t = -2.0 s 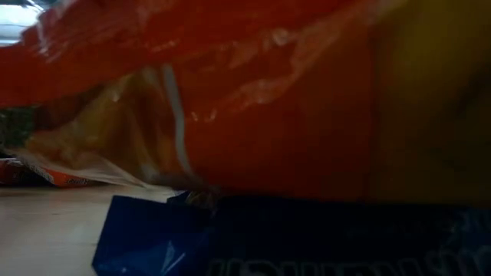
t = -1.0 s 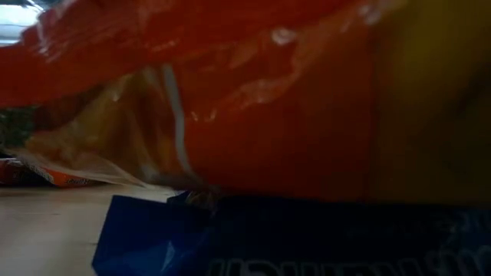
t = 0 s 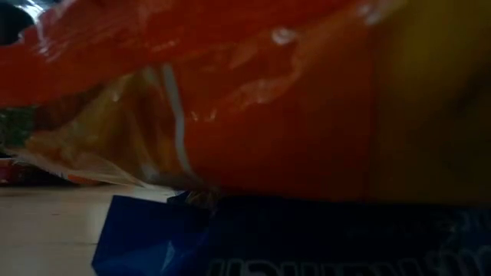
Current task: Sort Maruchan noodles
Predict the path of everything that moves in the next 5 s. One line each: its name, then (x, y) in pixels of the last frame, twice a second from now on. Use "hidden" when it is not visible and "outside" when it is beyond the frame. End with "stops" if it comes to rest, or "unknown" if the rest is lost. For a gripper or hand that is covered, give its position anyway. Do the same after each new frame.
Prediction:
orange Maruchan ramen packet: (84, 166) (70, 167) (71, 168) (74, 170) (76, 169) (77, 169) hidden hidden hidden hidden hidden

